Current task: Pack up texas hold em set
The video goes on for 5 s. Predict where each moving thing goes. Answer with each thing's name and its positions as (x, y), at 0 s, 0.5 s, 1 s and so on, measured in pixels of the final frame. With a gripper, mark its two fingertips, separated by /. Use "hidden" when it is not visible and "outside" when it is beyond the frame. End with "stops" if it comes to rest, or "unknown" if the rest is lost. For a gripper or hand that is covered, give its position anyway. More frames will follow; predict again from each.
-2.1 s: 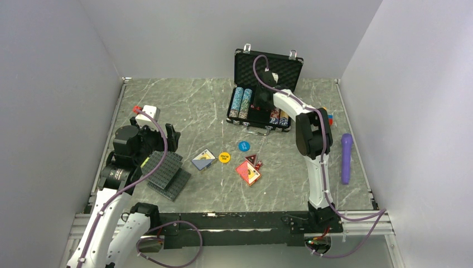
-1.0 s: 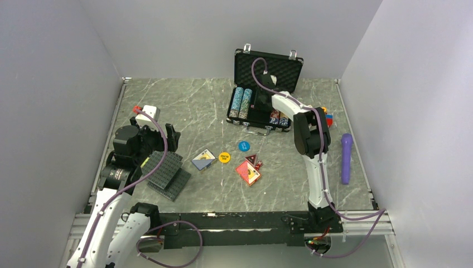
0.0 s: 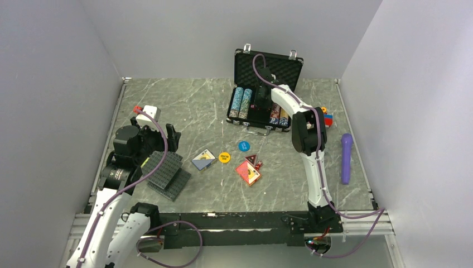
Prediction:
robot's right gripper: (257, 109)/(260, 109) (257, 108)/(259, 109) (254, 108)/(262, 109) (254, 108)/(263, 109) (252, 107)/(261, 108) (248, 105)/(258, 107) (247, 104)/(256, 105) (245, 104)/(258, 106) (257, 103)/(271, 103) (268, 158)/(276, 155) (261, 165)/(269, 162)

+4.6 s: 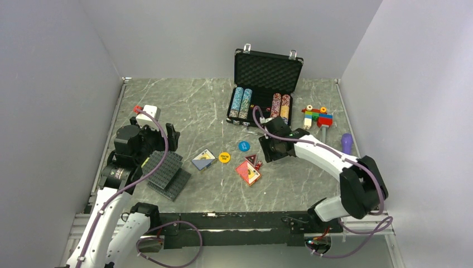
robot's right gripper: (266, 159)/(274, 157) (260, 166)/(268, 162) (258, 164)/(264, 161) (259, 163)/(262, 161) (257, 151)/(260, 150) (260, 107)/(263, 107) (258, 105)/(262, 105) (260, 107)/(263, 108) (260, 109)/(263, 109) (258, 109)/(261, 109) (256, 109)/(262, 109)

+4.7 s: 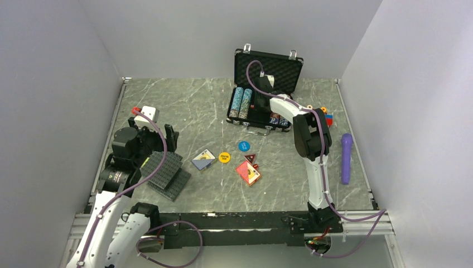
robot's right gripper: (258, 109)/(261, 109) (255, 108)/(262, 109) (252, 108)/(266, 109) (255, 117)/(271, 116) (259, 165)/(273, 161) (256, 172)/(269, 167) (256, 170)/(269, 166) (258, 167)/(272, 164) (261, 168)/(275, 166) (257, 172)/(269, 169) (254, 164)/(263, 162)

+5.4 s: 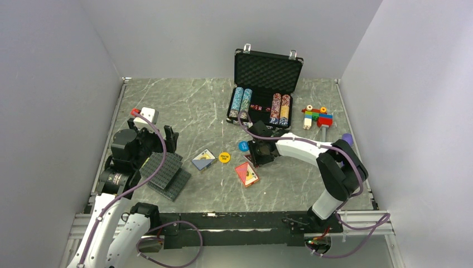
robot's right gripper: (254, 164)/(261, 163) (256, 164)/(259, 163) (261, 124)/(264, 124) (261, 107)/(264, 107) (264, 109)/(267, 109) (263, 108)/(266, 108) (262, 108)/(265, 108) (261, 107)/(268, 107) (259, 107)/(268, 107) (257, 109)/(273, 108) (242, 163)/(258, 154)

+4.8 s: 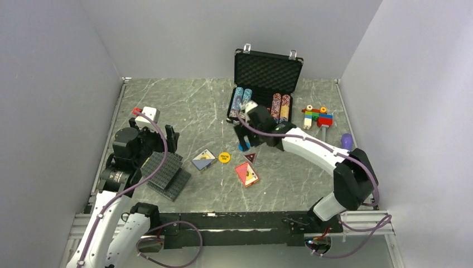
red card box: (247, 175) (247, 175) (247, 175) (245, 170) (240, 158) (236, 150) hidden hidden (217, 136) (215, 135) (223, 127)
robot's left gripper: (155, 128)/(178, 133) (156, 129)/(178, 133) (157, 129)/(179, 133) (160, 129)/(182, 134) (191, 131)/(206, 138) (219, 146)/(226, 151) (225, 150)/(225, 150) (219, 142)/(220, 144) (209, 137)/(210, 139) (209, 133)/(210, 136) (208, 128)/(212, 139)
robot's right gripper: (242, 144)/(258, 136) (240, 176)/(256, 165) (240, 179)/(256, 168) (242, 178)/(254, 171) (240, 164)/(252, 155) (231, 157)/(240, 144) (226, 160)/(233, 145) (221, 152)/(235, 133) (222, 135)/(234, 125) (219, 136)/(223, 130) (222, 132)/(223, 130)

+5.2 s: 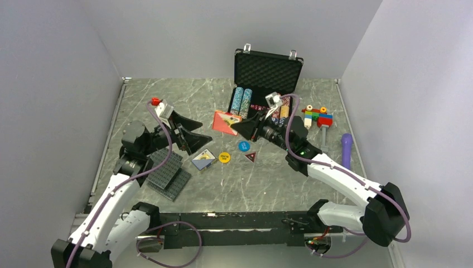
red card box: (227, 123) (273, 94) (271, 93) (268, 95) (264, 97) (263, 98) stops
robot's left gripper: (202, 124)/(211, 136) (178, 124)/(197, 135) stops
robot's right gripper: (233, 124)/(235, 123) (276, 95)/(278, 96) (274, 95)/(276, 96) (270, 98)/(272, 99) (267, 96)/(269, 97) (264, 97)/(267, 97) (260, 96)/(272, 99) (257, 97)/(270, 100) (255, 98)/(270, 99) (256, 92)/(274, 90) (254, 91)/(265, 89)

